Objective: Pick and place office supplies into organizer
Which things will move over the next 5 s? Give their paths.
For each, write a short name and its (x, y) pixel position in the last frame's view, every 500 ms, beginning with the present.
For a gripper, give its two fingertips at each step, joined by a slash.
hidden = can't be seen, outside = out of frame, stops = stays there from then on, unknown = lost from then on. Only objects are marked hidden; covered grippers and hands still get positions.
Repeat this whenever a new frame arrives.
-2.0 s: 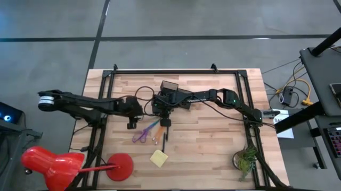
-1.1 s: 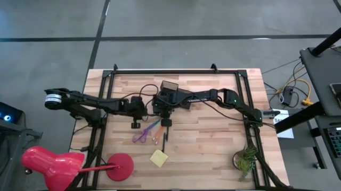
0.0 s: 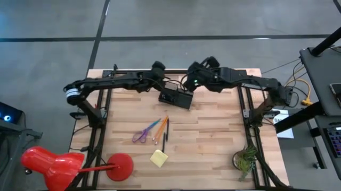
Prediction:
black pen: (168, 130) (168, 130) (168, 130) (168, 130) (168, 130) (168, 130) (168, 130) (168, 130) hidden (180, 129) (180, 129)
robot's left gripper: (157, 72)/(157, 73) (158, 76)/(157, 77) (161, 80)/(160, 81) (157, 74)/(156, 79) (146, 107)/(149, 111) (137, 124)/(139, 128) (136, 125)/(138, 130) (139, 125)/(141, 130) stops
robot's right gripper: (194, 70)/(194, 70) (210, 65)/(210, 65) (218, 62)/(218, 62) (214, 68)/(214, 68) (188, 104)/(188, 103) (173, 120)/(173, 118) (175, 128)/(172, 124) (171, 129)/(168, 126) (166, 128)/(164, 126) (172, 126)/(172, 125) (185, 124)/(183, 121)

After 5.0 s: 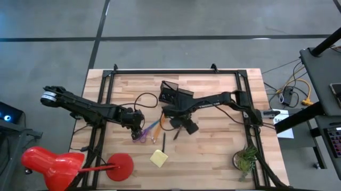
black pen: (180, 129) (180, 129) (178, 128) (177, 127) (173, 124) (172, 124) (171, 124) (171, 120) (169, 104) (167, 88) (167, 84)
robot's left gripper: (141, 125)/(142, 129) (141, 125)/(143, 129) (141, 125)/(143, 129) (149, 125)/(150, 129) (156, 123)/(157, 128) (162, 125)/(163, 130) (161, 122)/(162, 127) (163, 124)/(163, 125) (159, 116)/(159, 117) (152, 83)/(152, 84) (156, 75)/(156, 76)
robot's right gripper: (185, 124)/(183, 121) (187, 122)/(184, 118) (185, 122)/(184, 121) (185, 122)/(185, 122) (182, 124)/(182, 123) (181, 123)/(181, 123) (180, 123)/(180, 123) (180, 123)/(179, 122) (177, 114)/(177, 114) (195, 101)/(195, 100) (200, 103)/(201, 102)

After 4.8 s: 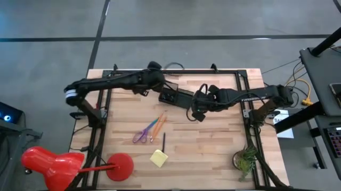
robot's left gripper: (153, 75)/(153, 76) (158, 77)/(158, 78) (163, 77)/(160, 80) (155, 100)/(155, 105) (142, 123)/(143, 127) (142, 126)/(143, 128) (136, 127)/(137, 129) (135, 128)/(136, 129) (142, 130)/(143, 131) (145, 134)/(146, 135) (145, 133)/(146, 134)
robot's right gripper: (200, 102)/(201, 102) (200, 103)/(200, 102) (200, 103)/(200, 102) (199, 103)/(200, 102) (183, 118)/(183, 117) (165, 125)/(165, 124) (166, 124)/(163, 120) (165, 118)/(164, 117) (165, 117)/(165, 116) (169, 123)/(169, 122) (170, 128)/(170, 127)

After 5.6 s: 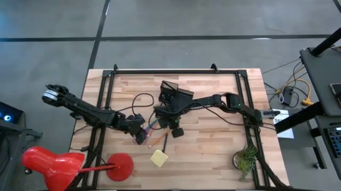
orange pencil: (161, 138) (159, 133) (158, 132) (158, 133) (158, 133) (155, 128) hidden (162, 89) hidden hidden (165, 87)
robot's left gripper: (146, 132)/(147, 134) (148, 133)/(148, 134) (146, 137)/(146, 138) (144, 138)/(145, 139) (145, 137)/(145, 139) (143, 137)/(143, 137) (137, 113)/(137, 114) (136, 85)/(136, 86) (151, 74)/(151, 74) (154, 77)/(154, 77) (156, 79)/(155, 81)
robot's right gripper: (171, 128)/(171, 127) (173, 128)/(173, 128) (172, 129)/(172, 128) (170, 128)/(170, 128) (170, 128)/(170, 128) (169, 127)/(169, 127) (169, 105)/(169, 104) (196, 75)/(197, 74) (199, 80)/(200, 79) (200, 82)/(200, 81) (199, 85)/(199, 84)

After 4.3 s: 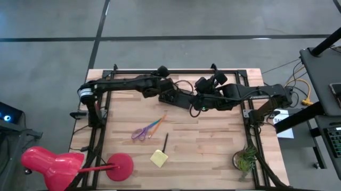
orange pencil: (158, 126) (158, 126) (158, 126) (158, 126) (158, 126) (158, 126) (158, 126) (155, 123) (153, 121) stops
robot's left gripper: (153, 73)/(153, 74) (157, 79)/(155, 80) (154, 104)/(154, 106) (140, 121)/(141, 123) (140, 122)/(141, 123) (138, 121)/(139, 122) (134, 117)/(135, 118) (133, 113)/(134, 114) (134, 115)/(135, 116) (136, 121)/(137, 122) (140, 128)/(141, 129)
robot's right gripper: (200, 81)/(200, 81) (200, 82)/(200, 82) (191, 111)/(191, 110) (174, 123)/(173, 121) (168, 116)/(166, 113) (167, 115)/(166, 114) (165, 113)/(165, 112) (167, 115)/(166, 114) (167, 116)/(167, 116) stops

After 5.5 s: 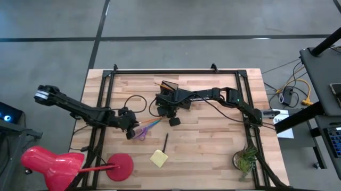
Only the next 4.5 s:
orange pencil: (152, 120) (152, 120) (152, 120) (151, 120) (147, 113) (150, 96) hidden hidden hidden (167, 88)
robot's left gripper: (139, 123)/(139, 125) (140, 121)/(141, 124) (140, 122)/(142, 125) (142, 123)/(143, 123) (138, 116)/(138, 116) (137, 94)/(137, 94) (149, 74)/(149, 75) (157, 78)/(157, 78) (162, 79)/(162, 79) (158, 80)/(157, 84)
robot's right gripper: (167, 117)/(167, 117) (167, 117)/(167, 117) (167, 117)/(167, 117) (167, 117)/(167, 117) (173, 113)/(172, 111) (192, 112)/(193, 108) (203, 112)/(205, 110) (204, 112)/(205, 110) (204, 112)/(205, 110) (201, 112)/(202, 110)

